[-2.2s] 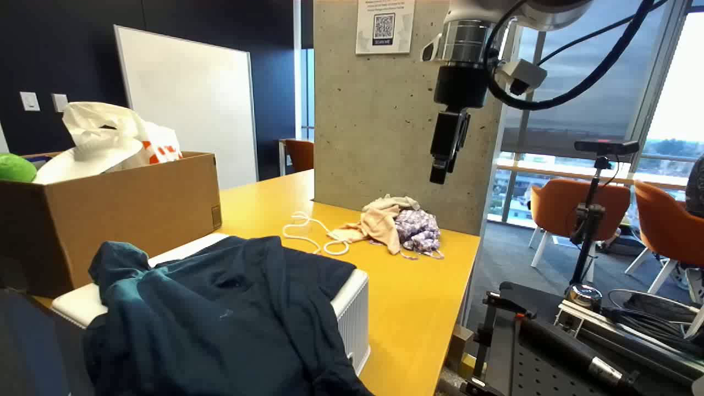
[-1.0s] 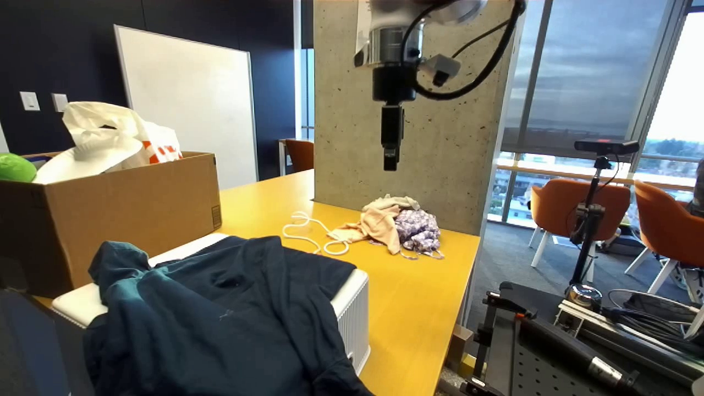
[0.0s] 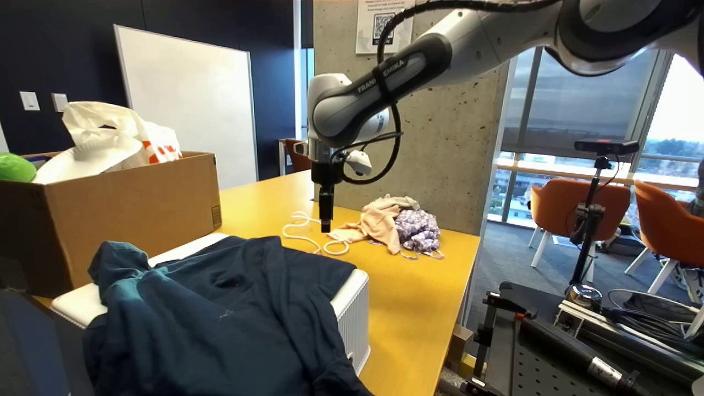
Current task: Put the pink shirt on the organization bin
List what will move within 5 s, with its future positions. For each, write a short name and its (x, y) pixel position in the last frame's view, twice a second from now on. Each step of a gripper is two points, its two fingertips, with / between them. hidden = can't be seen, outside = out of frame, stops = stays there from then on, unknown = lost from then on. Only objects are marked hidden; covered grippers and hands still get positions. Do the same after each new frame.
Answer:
pink and orange shirt: hidden hidden hidden hidden hidden hidden hidden (201, 173) (195, 113) (191, 88) (182, 139)
white rope: (313, 234) (313, 234) (313, 234) (313, 234) (313, 234) (305, 232) (296, 230) (288, 224) (281, 206) (275, 198) (270, 212)
gripper: (329, 216)/(328, 231) (303, 233)/(304, 249) (304, 237)/(307, 252) (307, 255)/(312, 271) (309, 265)/(313, 277) (309, 263)/(310, 267) (288, 216)/(288, 219) (226, 153)/(225, 156) (215, 72)/(211, 75) (237, 64)/(231, 68) (223, 104)/(215, 108)

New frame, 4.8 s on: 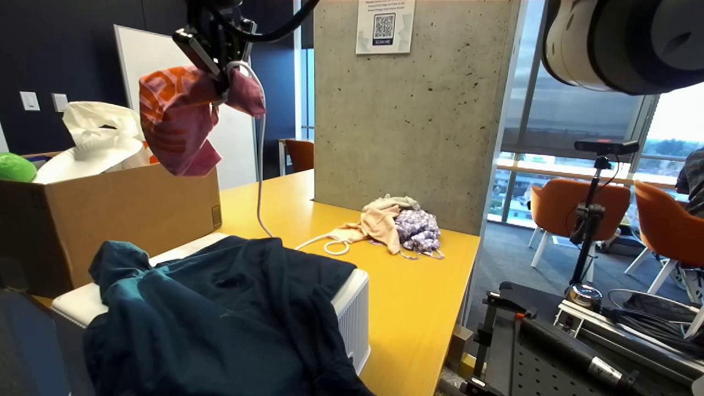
pink and orange shirt: (191, 114) (169, 175) (176, 217) (185, 256) (188, 273) stops
white rope: (271, 207) (270, 219) (272, 239) (274, 260) (275, 270) stops
gripper: (234, 88)/(227, 91) (214, 139)/(205, 143) (216, 206)/(208, 214) (215, 241)/(197, 259) (227, 214)/(186, 259) (220, 149)/(165, 178) (220, 78)/(159, 75) (264, 53)/(216, 34) (265, 54)/(218, 35) (293, 32)/(248, 8) (303, 81)/(261, 66)

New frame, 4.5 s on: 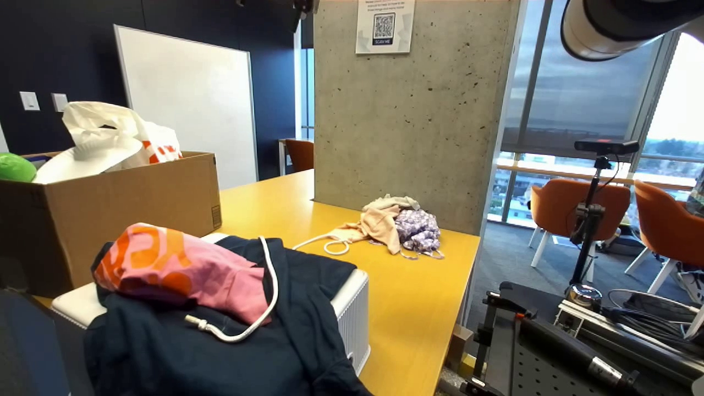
gripper: (291, 33)/(245, 9) (303, 77)/(261, 61) (300, 127)/(262, 119) (288, 165)/(255, 163) (293, 221)/(264, 227) (295, 234)/(266, 241) (287, 232)/(257, 238) (268, 235)/(233, 241) (273, 214)/(237, 215) (284, 239)/(249, 244) (284, 242)/(249, 247)

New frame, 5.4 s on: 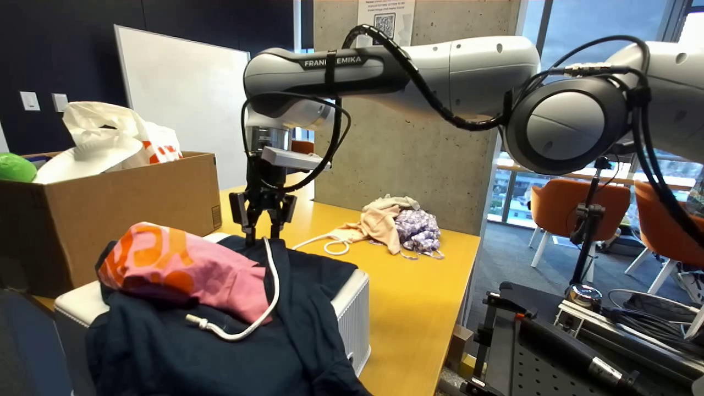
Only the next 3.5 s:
white rope: (276, 270) (277, 267) (276, 267) (276, 267) (274, 262) (273, 247) (309, 207) (328, 213)
gripper: (275, 244)/(253, 247) (263, 242)/(261, 243) (263, 236)/(253, 237) (262, 236)/(254, 237) (255, 230)/(254, 230) (256, 180)/(255, 180) (311, 127)/(310, 127) (348, 137)/(344, 137)

